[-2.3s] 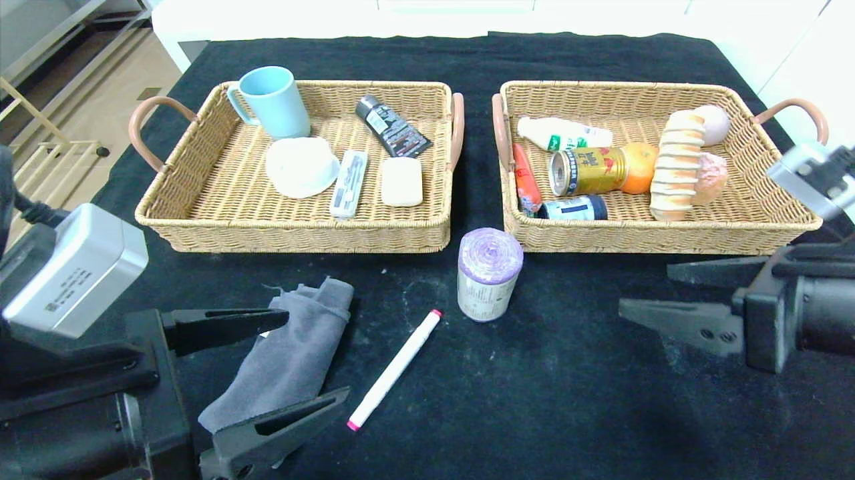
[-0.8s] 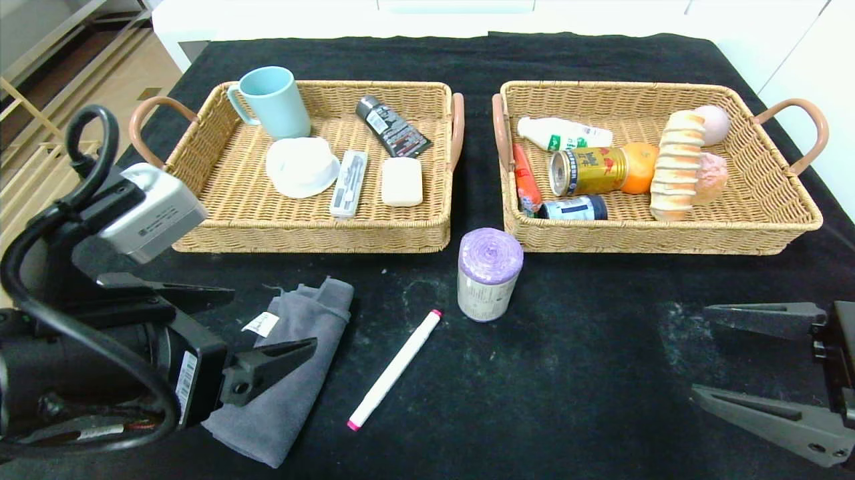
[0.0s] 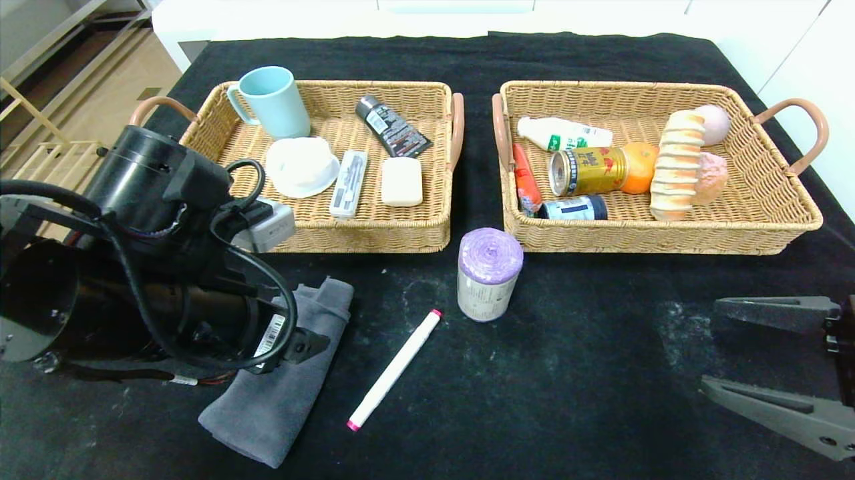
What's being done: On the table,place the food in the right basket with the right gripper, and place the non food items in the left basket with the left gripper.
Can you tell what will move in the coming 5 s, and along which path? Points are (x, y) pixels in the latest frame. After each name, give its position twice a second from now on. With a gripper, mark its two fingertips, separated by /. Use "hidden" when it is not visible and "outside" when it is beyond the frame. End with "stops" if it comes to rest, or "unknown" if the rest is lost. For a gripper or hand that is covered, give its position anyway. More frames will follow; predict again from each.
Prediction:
gray cloth: (281, 371) (281, 371) (281, 371) (281, 371) (279, 368) (279, 368) (273, 358) (259, 312) (248, 224) (269, 134) (302, 87)
robot's left gripper: (245, 311)/(319, 341) (253, 330)/(324, 360) (257, 340)/(328, 368) (268, 349)/(322, 372) (291, 361)/(300, 365) (293, 363)/(301, 366) (288, 358)/(297, 362) (267, 318)/(276, 322) (255, 227)/(265, 228) (273, 138)/(283, 138) (302, 89)/(312, 89)
robot's right gripper: (709, 380)/(723, 306) (709, 377)/(724, 304) (706, 375)/(722, 304) (700, 374)/(717, 304) stops

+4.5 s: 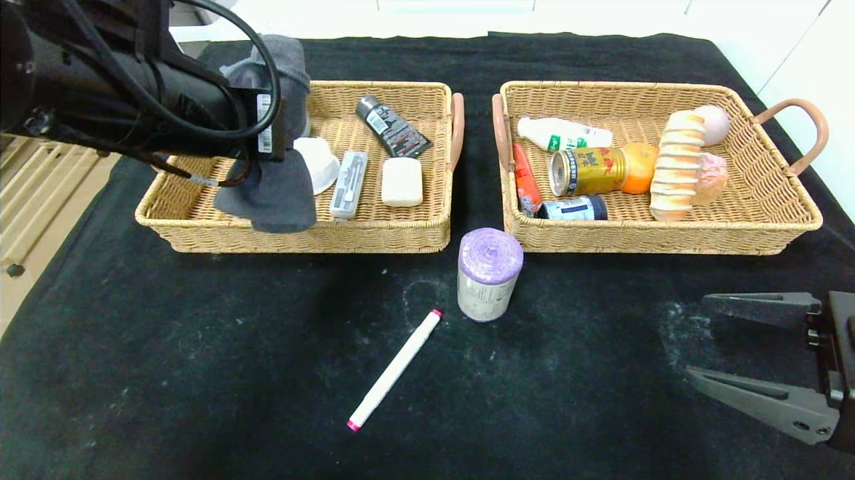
gray cloth: (267, 137) (300, 90) (316, 99) (331, 112) (346, 129) (360, 158) (361, 160) hidden hidden hidden (361, 160)
robot's left gripper: (271, 144)/(281, 145) (299, 88)/(309, 88) (324, 104)/(333, 103) (336, 118)/(344, 118) (322, 121)/(363, 121) (318, 124)/(376, 126) (351, 130)/(422, 137) (408, 167)/(492, 188) (446, 199)/(533, 234) (460, 221)/(542, 259) (461, 234)/(539, 271)
robot's right gripper: (694, 370)/(711, 302) (696, 370)/(713, 301) (698, 370)/(715, 300) (699, 366)/(717, 297) (700, 365)/(718, 297) (701, 363)/(720, 295) (707, 362)/(725, 293) (715, 362)/(732, 290) (731, 354)/(749, 281) stops

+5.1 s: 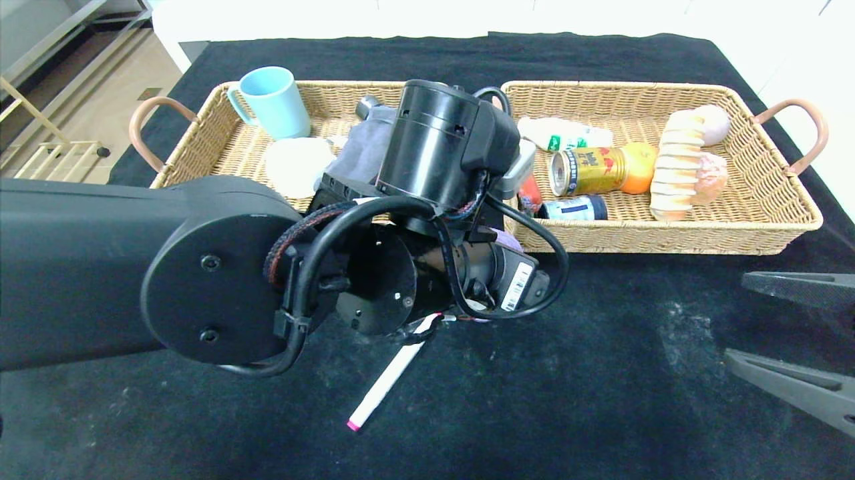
purple roll with white label: (488, 273) (488, 273) (488, 273) (488, 273) (488, 272) (481, 249) (469, 213) (423, 159) (398, 120) (404, 127) (410, 133)
robot's left gripper: (461, 236)/(538, 272) (461, 238)/(536, 273) (478, 245)/(519, 264) (479, 247)/(518, 265) (479, 247)/(518, 264) (473, 222)/(514, 238) (450, 183)/(496, 193) (394, 122)/(439, 123) (371, 90)/(410, 87) (381, 94)/(417, 93) (393, 113)/(425, 114)

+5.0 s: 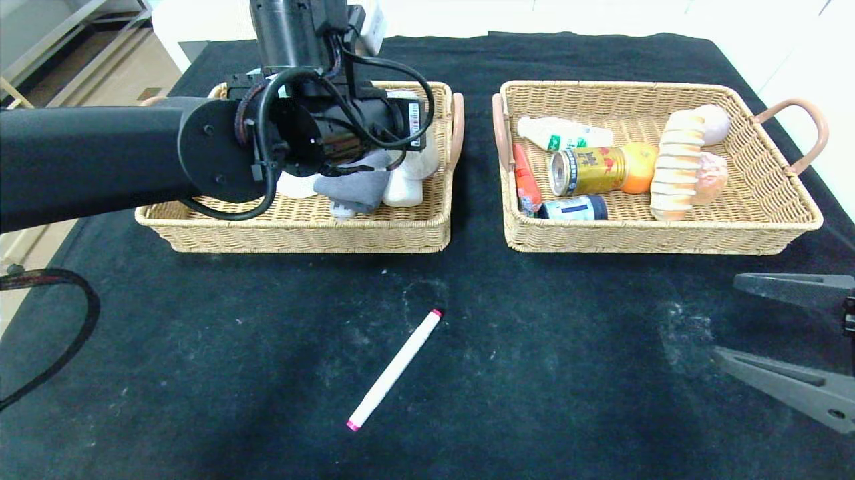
robot's left gripper: (393, 113)/(425, 114) (383, 119)/(432, 121) (371, 126)/(431, 131) (355, 152)/(426, 164) (371, 230)/(445, 261) (375, 313)/(443, 368) (361, 340)/(425, 395) (358, 344)/(421, 395) (376, 358)/(405, 382) (385, 370)/(393, 377) (386, 372)/(394, 378)

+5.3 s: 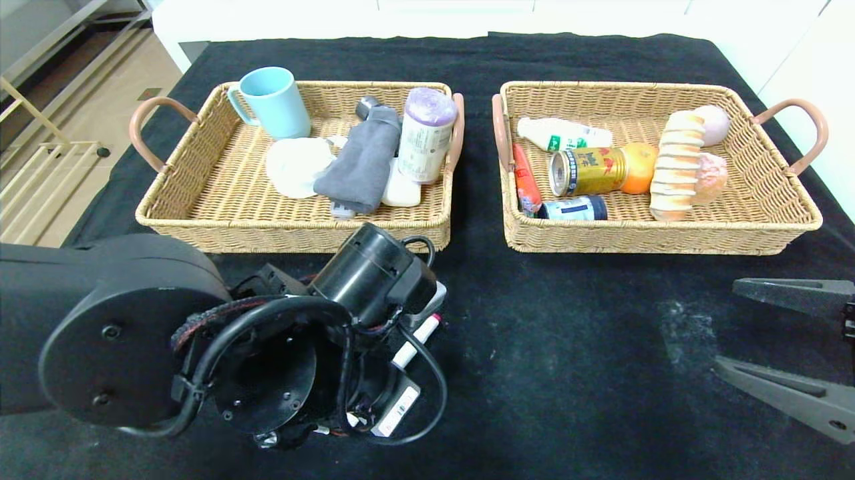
white marker with pink ends: (393, 369) (384, 357) (358, 305) (325, 226) (297, 159) (297, 134) (305, 140) (315, 155) (323, 180) stops
robot's left gripper: (384, 372)/(392, 379) (377, 358)/(386, 365) (353, 312)/(362, 317) (318, 234)/(328, 237) (290, 169)/(300, 170) (289, 141)/(298, 142) (304, 141)/(313, 142) (292, 142)/(331, 146) (282, 142)/(340, 149) (289, 147)/(354, 154) (280, 181)/(357, 193)

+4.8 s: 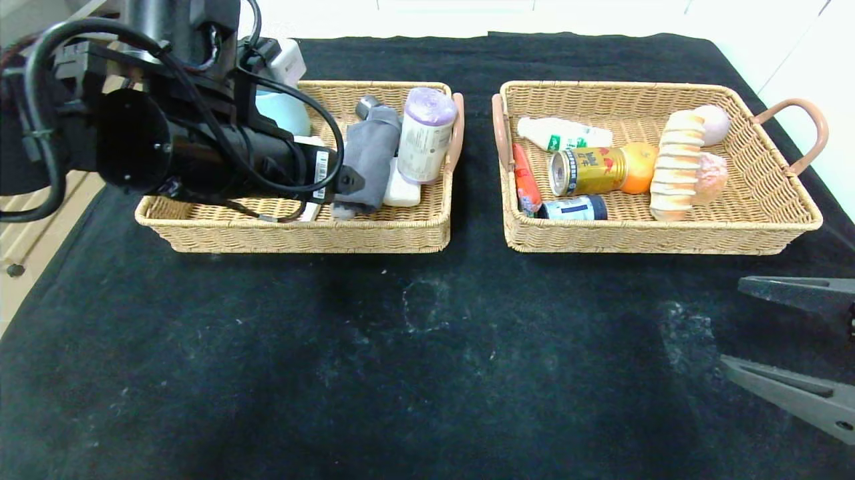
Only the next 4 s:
robot's left gripper: (283, 167)/(354, 177) (245, 215)/(331, 235) (54, 267)/(155, 292) outside outside outside outside outside outside
robot's right gripper: (727, 359)/(747, 285) (769, 368)/(788, 287) outside outside outside outside outside outside outside

